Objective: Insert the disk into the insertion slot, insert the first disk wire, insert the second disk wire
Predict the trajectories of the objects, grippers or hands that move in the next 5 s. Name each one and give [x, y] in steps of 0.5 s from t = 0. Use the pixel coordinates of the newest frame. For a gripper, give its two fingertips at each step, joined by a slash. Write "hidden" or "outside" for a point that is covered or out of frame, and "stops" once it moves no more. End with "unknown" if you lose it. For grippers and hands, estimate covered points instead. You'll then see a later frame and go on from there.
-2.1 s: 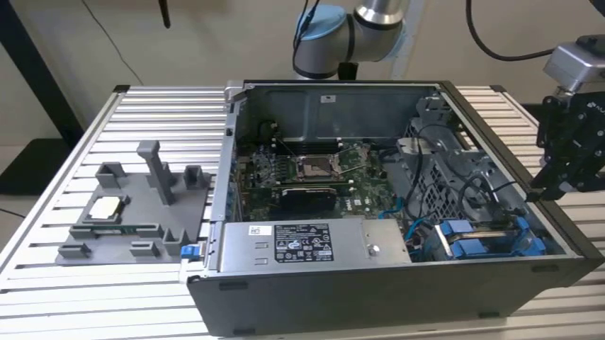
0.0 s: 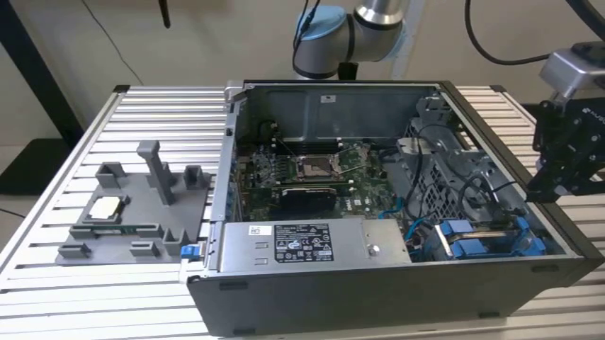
black disk cable with connector: [501, 188] [500, 188] [500, 187] [499, 187] [497, 186] [494, 184] [490, 181] [486, 178] [480, 176] stops
gripper: [536, 189]/[545, 200] [534, 188]/[543, 199] [532, 187]/[540, 198] [532, 189]/[538, 197] [531, 191]/[534, 195] [525, 189]/[528, 193] [520, 186]/[523, 190] [515, 182]/[517, 186] [507, 179]/[509, 183] [495, 180]/[498, 184] [490, 180]/[493, 184]

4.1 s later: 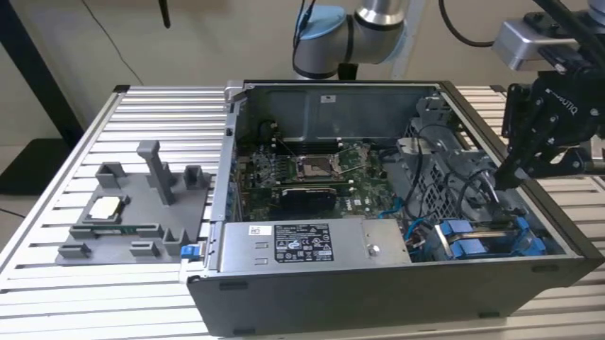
black disk cable with connector: [479, 176] [477, 177] [475, 177] [473, 178] [472, 179] [470, 181] [469, 182] stops
gripper: [504, 179]/[507, 183] [494, 180]/[496, 184] [490, 180]/[493, 184] [490, 180]/[492, 184] [489, 180]/[492, 184] [486, 181]/[488, 185] [485, 184]/[488, 188] [485, 186]/[487, 190] stops

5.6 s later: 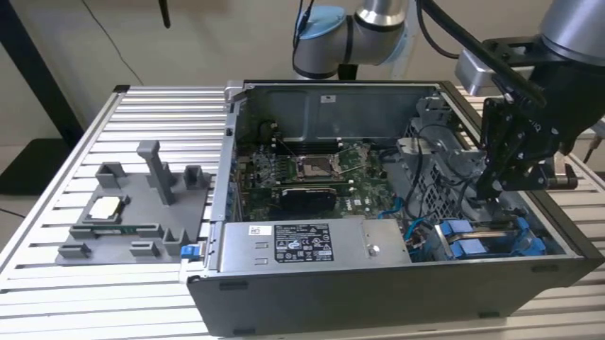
gripper: [485, 190]/[487, 194] [484, 192]/[486, 196] [483, 195]/[485, 199] [482, 197]/[484, 201] [480, 201]/[482, 205] [479, 204]/[481, 208] [478, 206]/[480, 211] stops

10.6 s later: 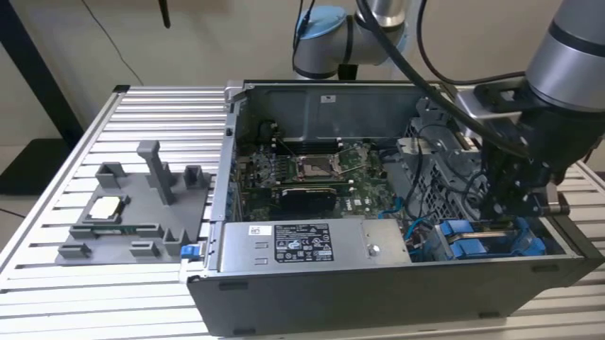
gripper: [489, 211]/[491, 215] [490, 212]/[492, 216] [490, 213]/[492, 217] [490, 214]/[492, 218] [490, 214]/[493, 218] [490, 215]/[492, 220] [488, 218]/[490, 223] [488, 212]/[493, 221] [493, 204]/[499, 214] [498, 197]/[504, 207] [501, 193]/[507, 202]

